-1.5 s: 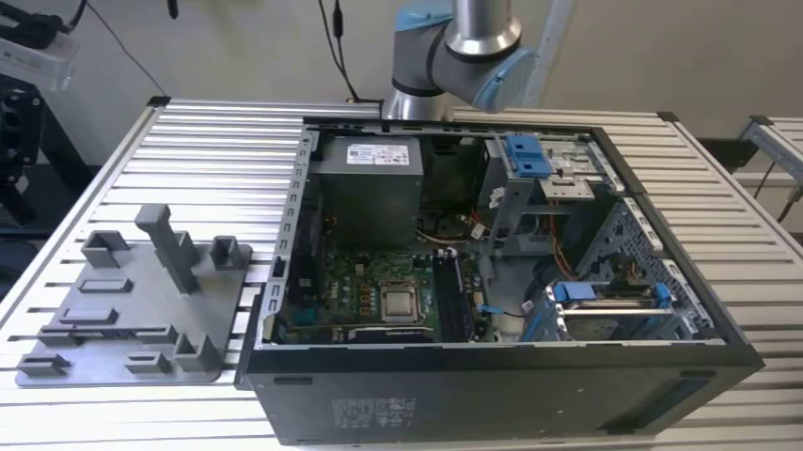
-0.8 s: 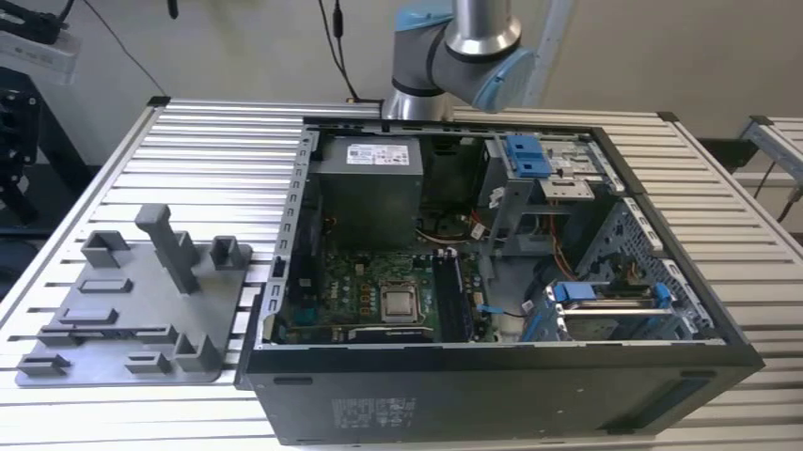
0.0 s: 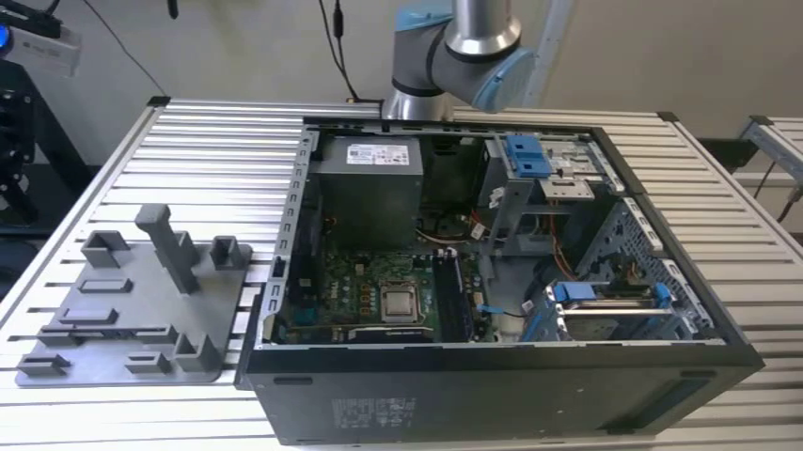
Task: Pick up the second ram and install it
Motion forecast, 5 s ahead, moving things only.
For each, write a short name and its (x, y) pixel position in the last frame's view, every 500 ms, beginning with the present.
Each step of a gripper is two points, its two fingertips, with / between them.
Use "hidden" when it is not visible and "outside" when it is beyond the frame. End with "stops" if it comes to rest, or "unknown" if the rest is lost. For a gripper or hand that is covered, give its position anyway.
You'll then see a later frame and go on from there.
gripper: (21, 219)/(21, 219) (23, 217)/(22, 218) (23, 217)/(22, 218) (24, 217)/(24, 217) (26, 212)/(25, 213) (21, 213)/(20, 213) (20, 213)/(20, 213) (22, 210)/(18, 215) (27, 203)/(12, 223) (30, 197)/(7, 228) (30, 197)/(7, 228)

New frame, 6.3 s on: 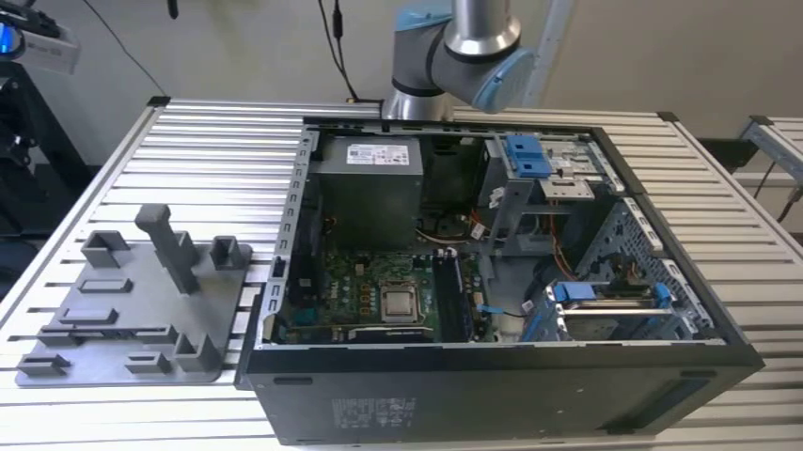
gripper: (31, 199)/(8, 230) (31, 199)/(8, 230) (31, 199)/(8, 231) (32, 200)/(9, 231) (34, 203)/(11, 234) (35, 205)/(12, 236) (36, 206)/(13, 237) (36, 207)/(14, 238) (37, 208)/(15, 239) (38, 209)/(16, 240) (41, 213)/(20, 244)

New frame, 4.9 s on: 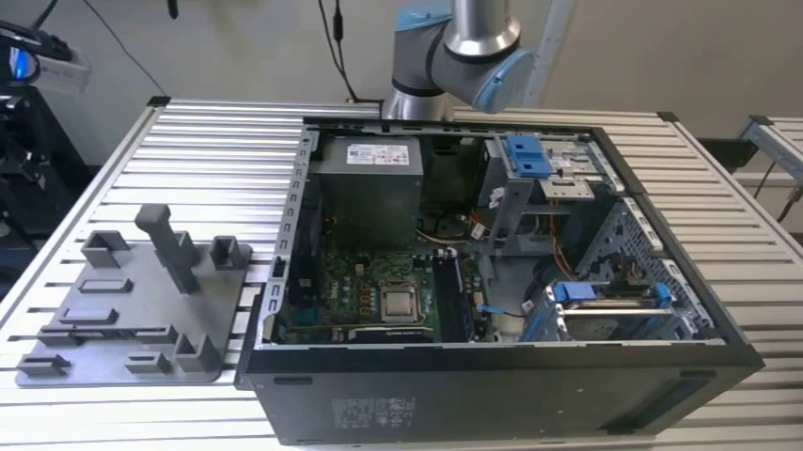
gripper: (40, 212)/(18, 243) (45, 218)/(24, 249) (48, 222)/(27, 253) (52, 226)/(31, 257) (56, 233)/(36, 264) (58, 242)/(39, 273) (61, 252)/(42, 283) (65, 257)/(46, 288) (66, 258)/(48, 290) (71, 263)/(53, 295) (75, 268)/(58, 300)

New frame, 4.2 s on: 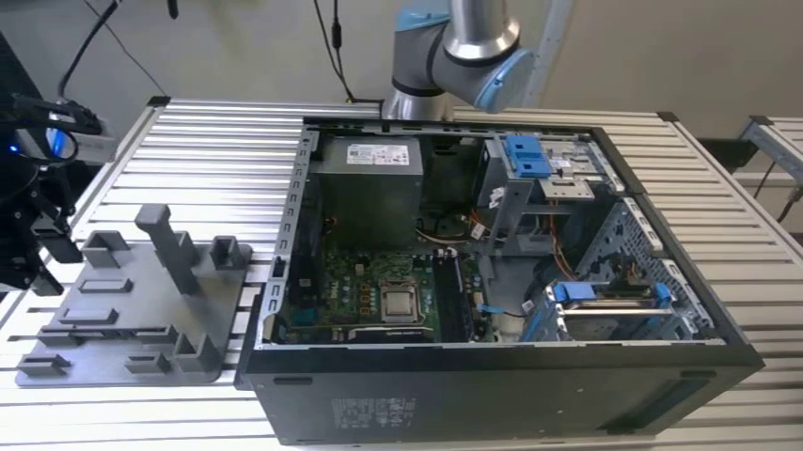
gripper: (68, 260)/(50, 292) (72, 265)/(55, 297) (76, 271)/(60, 302) (80, 276)/(64, 308) (84, 282)/(68, 313) (88, 288)/(73, 319) (93, 292)/(78, 322) (97, 296)/(83, 326) (100, 300)/(86, 331) (102, 303)/(89, 334) (104, 306)/(90, 336)

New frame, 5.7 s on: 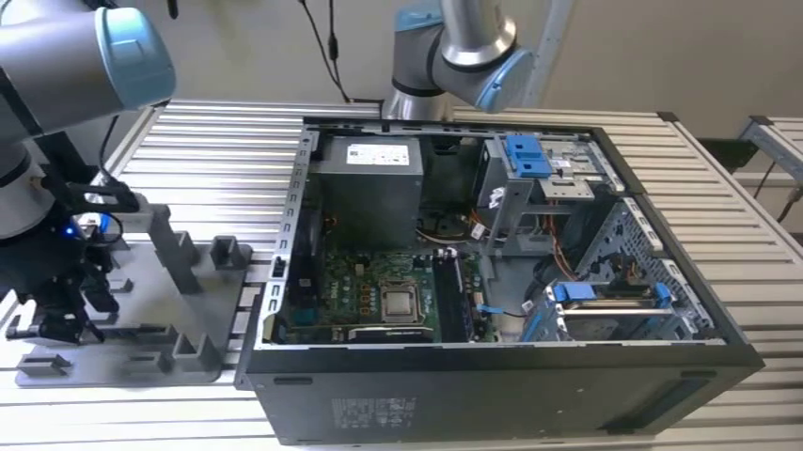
gripper: (106, 310)/(93, 340) (108, 313)/(95, 343) (110, 316)/(97, 346) (112, 319)/(99, 349) (112, 319)/(100, 349) (113, 319)/(100, 349) (113, 319)/(100, 349) (111, 325)/(103, 344) (109, 329)/(105, 340) stops

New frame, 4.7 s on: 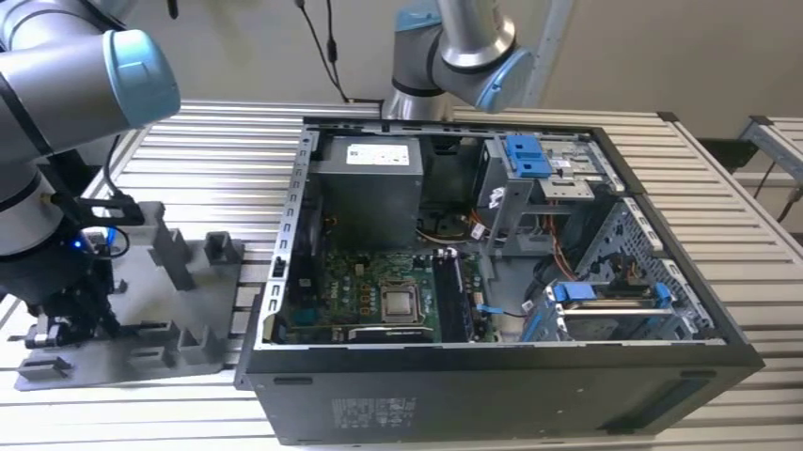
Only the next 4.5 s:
RAM stick: (105, 332) (105, 332) (105, 331) (103, 330) (101, 328) (99, 324) (96, 321) stops
gripper: (108, 333)/(106, 336) (108, 333)/(106, 336) (108, 333)/(106, 336) (107, 332)/(106, 335) (104, 328)/(102, 332) (100, 324)/(98, 327) (96, 321)/(95, 324) stops

